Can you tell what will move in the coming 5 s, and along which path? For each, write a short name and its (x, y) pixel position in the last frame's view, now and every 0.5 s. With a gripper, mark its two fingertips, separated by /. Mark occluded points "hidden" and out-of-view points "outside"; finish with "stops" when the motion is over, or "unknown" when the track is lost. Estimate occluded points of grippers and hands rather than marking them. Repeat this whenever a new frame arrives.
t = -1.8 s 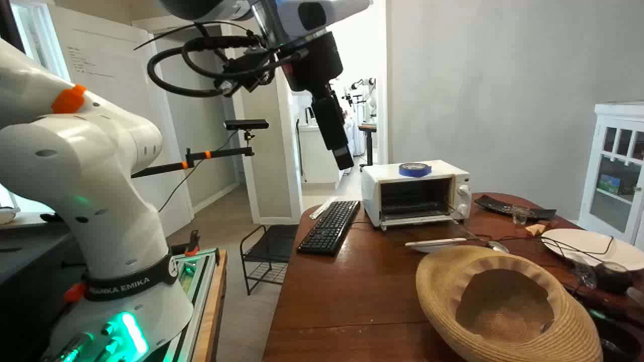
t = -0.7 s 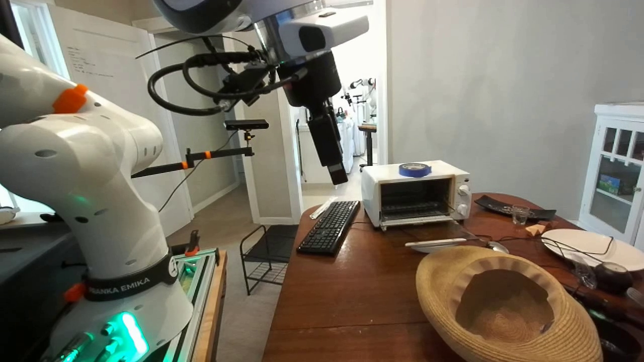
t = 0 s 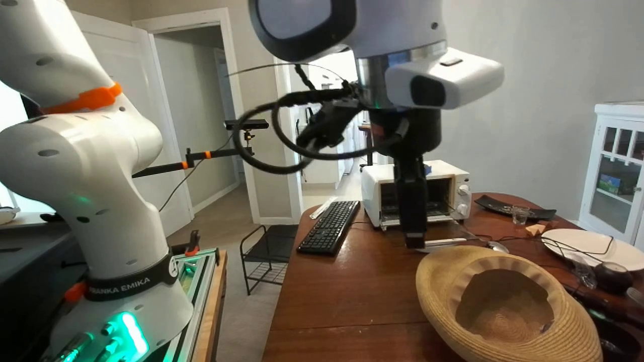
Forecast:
straw hat: (506, 306) (506, 306) (506, 306) (506, 306) (506, 306) (506, 306) (508, 312) (506, 317) (455, 302) (404, 287) (366, 279)
gripper: (415, 245)/(410, 205) (490, 302)/(484, 253) (495, 321)/(489, 270) outside/(463, 321) outside/(476, 331) outside/(476, 336) outside/(478, 353) (478, 356)/(478, 353) (453, 326)/(453, 322) (395, 293)/(394, 289) (370, 286)/(368, 282)

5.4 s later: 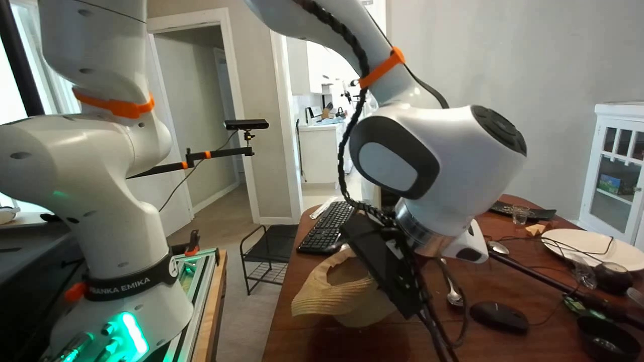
straw hat: (360, 285) (365, 269) (369, 274) (374, 280) (378, 287) stops
gripper: (372, 290)/(370, 287) (376, 278)/(375, 275) (389, 291)/(387, 285) (413, 323)/(399, 288) (463, 313)/(431, 268) (473, 242)/(434, 221) (461, 210)/(428, 196) (465, 208)/(432, 195) (458, 167)/(429, 162) (439, 157)/(413, 154) (440, 162)/(414, 158)

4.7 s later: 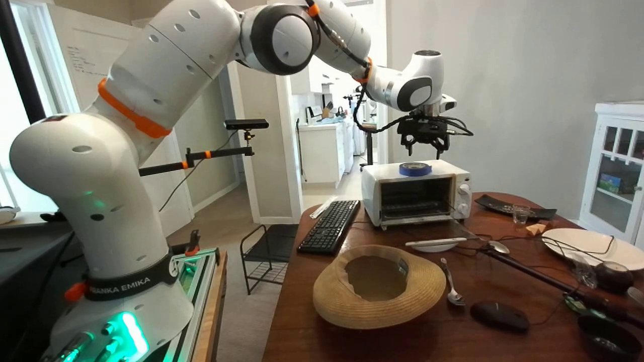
blue tape roll: (415, 169) (415, 169) (414, 169) (413, 170) (413, 170) (413, 170) (412, 169) (417, 167) (448, 154) (445, 153) (439, 171)
gripper: (437, 159)/(412, 156) (439, 163)/(414, 160) (431, 168)/(414, 165) (428, 168)/(423, 167) (431, 168)/(421, 167) (436, 170)/(414, 165) (428, 171)/(421, 169) (433, 168)/(427, 168) (471, 152)/(464, 151) (465, 153)/(458, 152) (459, 172)/(452, 171)

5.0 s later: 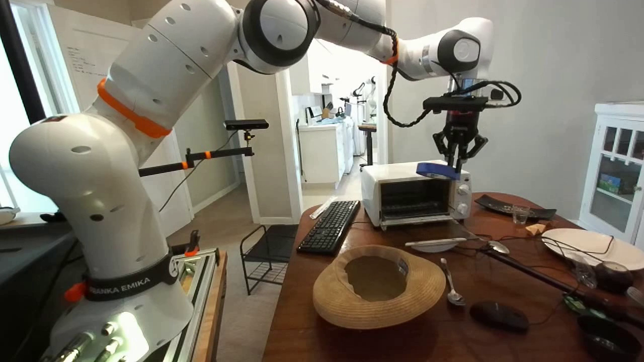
blue tape roll: (439, 171) (408, 206) (374, 230) (361, 257) (379, 253) (374, 248) (379, 258) (376, 272) (378, 282) hidden hidden
gripper: (459, 172)/(452, 171) (427, 213)/(421, 210) (384, 237)/(380, 233) (370, 268)/(367, 263) (389, 262)/(386, 257) (384, 253)/(380, 249) (388, 265)/(385, 261) (385, 280)/(382, 275) (389, 291)/(385, 286) (387, 299)/(381, 288) (406, 276)/(390, 254)

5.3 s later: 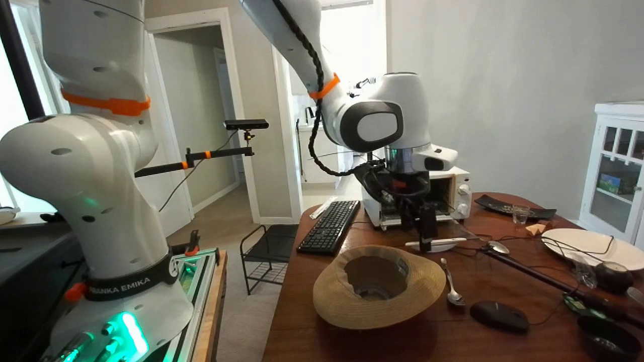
gripper: (425, 250)/(407, 231) (446, 261)/(432, 238) (457, 265)/(448, 240) (538, 296)/(537, 262) (597, 327)/(617, 295) (589, 348)/(625, 326) (604, 354)/(639, 331) outside outside outside outside

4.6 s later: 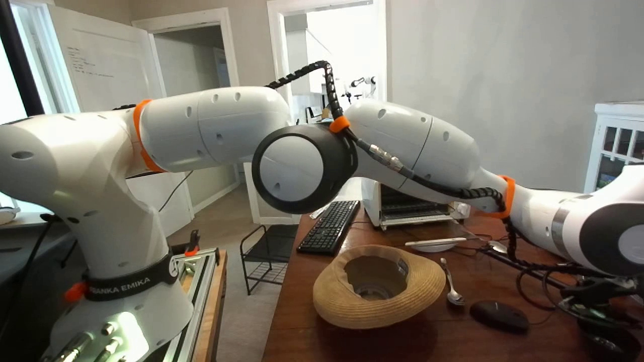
clear plastic container: hidden hidden hidden hidden hidden hidden hidden hidden hidden (618, 275) (582, 234)
gripper: outside outside outside outside outside outside outside outside outside outside (580, 241)/(577, 232)

